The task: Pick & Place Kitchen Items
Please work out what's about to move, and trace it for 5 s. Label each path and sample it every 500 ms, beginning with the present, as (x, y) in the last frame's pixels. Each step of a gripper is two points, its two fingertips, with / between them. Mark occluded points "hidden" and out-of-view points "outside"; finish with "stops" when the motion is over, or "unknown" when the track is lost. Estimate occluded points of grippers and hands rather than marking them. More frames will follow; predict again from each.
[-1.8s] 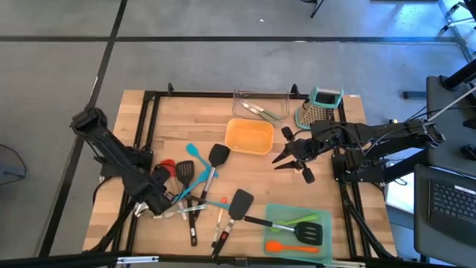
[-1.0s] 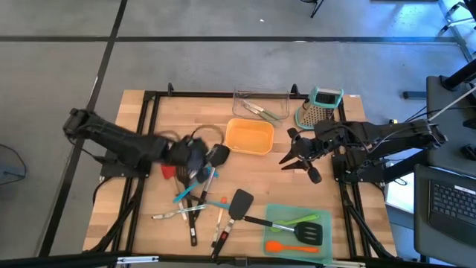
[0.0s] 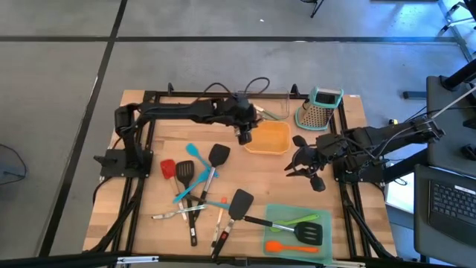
metal scoop: (254, 121) (257, 122) (253, 130) (245, 137) (240, 139) (237, 139) stops
orange plastic container: (267, 137) (267, 137) (264, 137) (249, 136) (241, 136) stops
robot's left gripper: (257, 123)/(257, 126) (270, 124)/(270, 127) (264, 132)/(264, 134) (249, 138)/(249, 140) (249, 138)/(249, 141) (247, 135)/(248, 139) (248, 130)/(249, 135) (252, 124)/(254, 132) (242, 169)/(239, 178) (212, 203)/(212, 211) (194, 200)/(197, 207)

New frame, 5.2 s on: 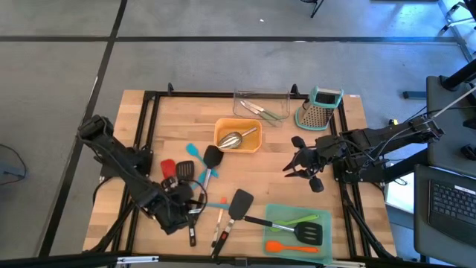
fork with pale green handle: (178, 214) (178, 214) (176, 216) (178, 218) (178, 215) (187, 211) (207, 183) (229, 131) (243, 101) (248, 109) (245, 116)
robot's left gripper: (187, 199)/(190, 206) (187, 210)/(189, 217) (186, 211)/(187, 219) (187, 211)/(188, 218) (187, 216)/(187, 217) (191, 215)/(192, 217) (219, 178)/(219, 179) (248, 123)/(248, 125) (256, 98)/(256, 99) (259, 108)/(258, 109) (254, 119)/(253, 120)
robot's right gripper: (285, 176)/(283, 171) (284, 176)/(283, 171) (284, 176)/(283, 171) (284, 176)/(283, 171) (284, 176)/(283, 171) (284, 176)/(283, 171) (284, 176)/(283, 171) (285, 177)/(283, 171) (285, 176)/(283, 171) (267, 144)/(269, 138) (273, 114)/(279, 105)

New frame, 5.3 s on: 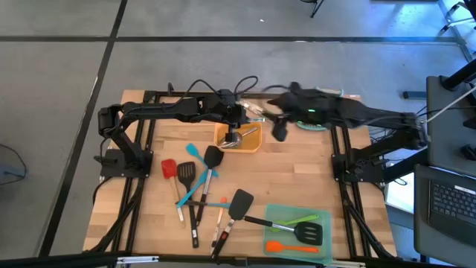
fork with pale green handle: (242, 119) (242, 121) hidden hidden hidden hidden (255, 109) (266, 101) (265, 106) (264, 111) (264, 112)
robot's left gripper: (250, 122)/(250, 123) (247, 125)/(247, 126) (247, 126)/(247, 128) (248, 127)/(248, 129) (248, 127)/(248, 129) (246, 121)/(246, 127) (245, 116)/(245, 124) (236, 110)/(236, 118) (228, 104)/(229, 113) (230, 124)/(229, 132) (231, 132)/(230, 140)
robot's right gripper: (262, 114)/(267, 103) (251, 125)/(254, 114) (255, 129)/(256, 120) (254, 129)/(256, 120) (255, 127)/(256, 124) (256, 122)/(257, 120) (264, 109)/(265, 107) (276, 107)/(277, 106) (275, 112)/(276, 111) (274, 117)/(275, 116) (277, 117)/(278, 115)

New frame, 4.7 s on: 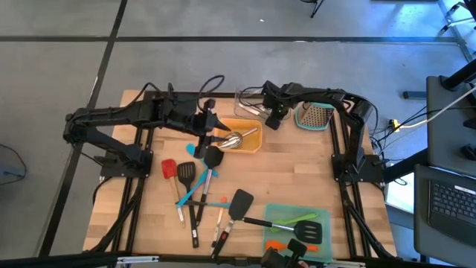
robot's left gripper: (231, 131)/(229, 140) (231, 131)/(229, 140) (230, 129)/(229, 138) (227, 132)/(226, 141) (221, 139)/(220, 147) (218, 161)/(217, 168) (228, 180)/(227, 189) (229, 176)/(229, 185) (231, 179)/(230, 187) (230, 179)/(230, 188) (234, 161)/(235, 170)
robot's right gripper: (276, 117)/(277, 115) (275, 119)/(279, 113) (265, 106)/(270, 97) (266, 103)/(271, 94) (265, 121)/(269, 113) (266, 149)/(268, 139) (270, 183)/(270, 170) (268, 166)/(271, 155) (264, 173)/(266, 160) (264, 173)/(266, 161) (260, 165)/(262, 153)

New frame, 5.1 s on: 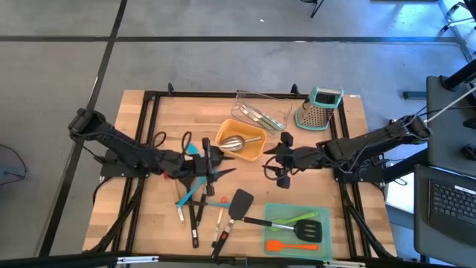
robot's left gripper: (235, 159)/(237, 168) (241, 146)/(241, 154) (244, 126)/(245, 134) (245, 133)/(245, 141) (239, 146)/(238, 155) (238, 148)/(237, 157) (222, 164)/(223, 171) (204, 173)/(207, 179) (178, 181)/(183, 186) (187, 178)/(192, 182) (200, 176)/(204, 181)
robot's right gripper: (262, 166)/(264, 154) (259, 156)/(259, 145) (258, 147)/(258, 135) (255, 135)/(256, 122) (253, 137)/(253, 123) (253, 137)/(253, 123) (252, 143)/(251, 129) (255, 145)/(253, 132) (256, 145)/(254, 132) stops

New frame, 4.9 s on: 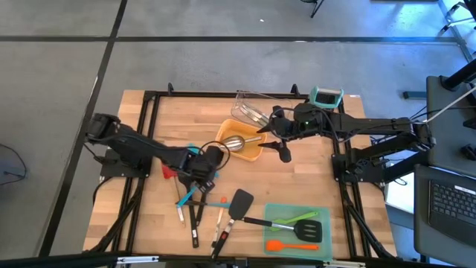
metal scoop: (239, 142) (239, 142) (239, 142) (239, 142) (239, 142) (239, 142) (240, 142) (251, 150) stops
orange plastic container: (241, 140) (241, 140) (241, 140) (241, 140) (241, 140) (241, 140) (242, 140) (254, 147) stops
black solid turner with steel neck: (207, 181) (207, 181) (207, 181) (208, 181) (208, 182) (207, 181) (205, 179) (202, 173) (203, 166) (208, 162) (211, 162)
black slotted turner: (190, 201) (187, 202) (187, 202) (187, 202) (187, 202) (187, 202) (185, 201) (166, 193) (166, 193) (167, 190) (167, 188)
red spatula with wooden handle: (174, 188) (174, 188) (174, 188) (174, 188) (174, 188) (174, 188) (173, 188) (161, 189) stops
blue silicone spatula: (196, 186) (196, 186) (196, 186) (195, 187) (195, 188) (195, 187) (194, 186) (187, 183) (187, 183) (189, 180) (192, 176)
knife with teal handle: (204, 204) (204, 204) (204, 204) (204, 204) (204, 204) (204, 204) (200, 203) (193, 201) (195, 197) stops
robot's left gripper: (201, 177)/(205, 182) (198, 177)/(202, 182) (209, 174)/(212, 178) (206, 170)/(211, 177) (208, 172)/(214, 179) (207, 173)/(213, 180) (208, 176)/(210, 178) (208, 173)/(209, 174) (209, 165)/(210, 167) (214, 156)/(215, 157) (218, 161)/(219, 163)
robot's right gripper: (258, 145)/(257, 133) (259, 141)/(260, 129) (267, 139)/(267, 127) (277, 141)/(277, 129) (276, 141)/(276, 129) (276, 141)/(276, 129) (276, 141)/(276, 129) (276, 141)/(276, 129) (276, 141)/(276, 129) (276, 141)/(276, 129) (272, 140)/(272, 128)

